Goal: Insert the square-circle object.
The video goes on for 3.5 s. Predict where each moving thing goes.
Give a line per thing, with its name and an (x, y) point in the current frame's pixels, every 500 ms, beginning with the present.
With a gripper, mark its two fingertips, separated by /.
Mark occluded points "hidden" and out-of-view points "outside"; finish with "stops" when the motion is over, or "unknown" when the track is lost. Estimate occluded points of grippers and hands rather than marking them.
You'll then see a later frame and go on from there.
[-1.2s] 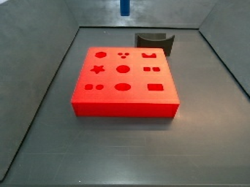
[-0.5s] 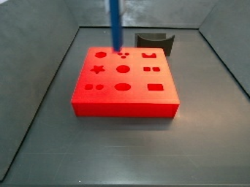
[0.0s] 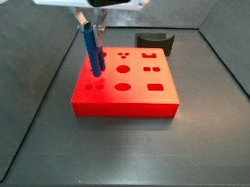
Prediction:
blue two-pronged square-circle peg: (95, 50) (95, 51) (93, 53) (87, 56) (85, 58) (90, 65) (88, 71) (92, 79)
gripper: (103, 45)/(87, 43) (100, 47)/(88, 43) (97, 49)/(89, 42) (88, 55)/(87, 46) (81, 57)/(84, 48) (88, 65)/(91, 55) (84, 71)/(88, 60) (91, 81)/(95, 70)

